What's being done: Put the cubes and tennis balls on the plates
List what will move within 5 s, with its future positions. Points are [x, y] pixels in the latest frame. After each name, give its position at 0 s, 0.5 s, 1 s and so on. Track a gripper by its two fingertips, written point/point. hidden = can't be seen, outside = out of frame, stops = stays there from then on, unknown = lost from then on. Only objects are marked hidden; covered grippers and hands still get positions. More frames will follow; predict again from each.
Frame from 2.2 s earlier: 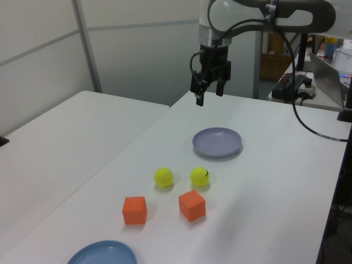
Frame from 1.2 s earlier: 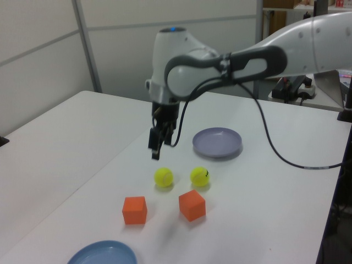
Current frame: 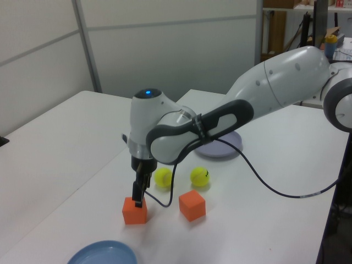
orange cube: [135, 210] [135, 210] [133, 209] [118, 209] [100, 236] [98, 256] [101, 263] stops
gripper: [146, 188]/[139, 207] [143, 199]/[136, 218] [140, 202]/[134, 217] [125, 197]/[120, 209] [101, 230]/[94, 246] [105, 252]/outside [110, 226]/[94, 251] [166, 163]/[144, 179] [200, 176]/[176, 187] [206, 177]/[183, 188] [208, 187]/[184, 198]

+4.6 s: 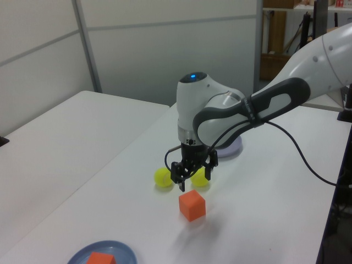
orange cube: [192, 205] [192, 205] [192, 205] [187, 202] [158, 189] [123, 214] [108, 238] [104, 247] [104, 249] stops
gripper: [206, 179]/[183, 190] [207, 188]/[184, 198] [206, 196]/[183, 206] [198, 202]/[181, 209] [167, 182]/[151, 188] [128, 204]/[110, 213] [114, 234]/[96, 244] [111, 240]/[92, 250] [111, 238]/[83, 253] [120, 184]/[89, 194] [183, 147]/[160, 158]

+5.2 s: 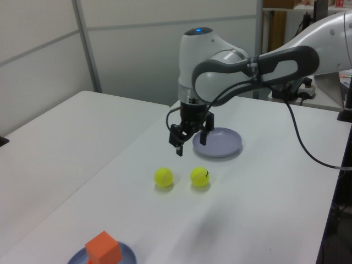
yellow tennis ball with black logo: [200, 177] [200, 177] [200, 177] [201, 172] [206, 150] [218, 136] stops
gripper: [202, 145]/[180, 155] [209, 158]/[189, 167] [209, 166]/[189, 175] [207, 176]/[190, 184] [208, 162]/[194, 168] [228, 128]/[213, 131] [230, 132]/[213, 136] [207, 118]/[187, 120] [180, 149]/[160, 153] [177, 168]/[157, 174] [169, 178]/[154, 183]

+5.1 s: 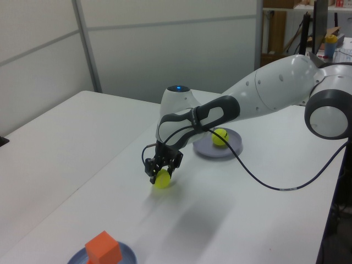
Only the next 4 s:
yellow tennis ball with black logo: [221, 137] [221, 137] [221, 137] [225, 136] [230, 134] stops
yellow tennis ball: [161, 179] [180, 139] [203, 136] [208, 142] stops
gripper: [168, 178]/[153, 183] [184, 143]/[169, 146] [210, 137]/[196, 139] [217, 139]/[199, 142] [211, 116]/[191, 119] [203, 107]/[182, 114] stops

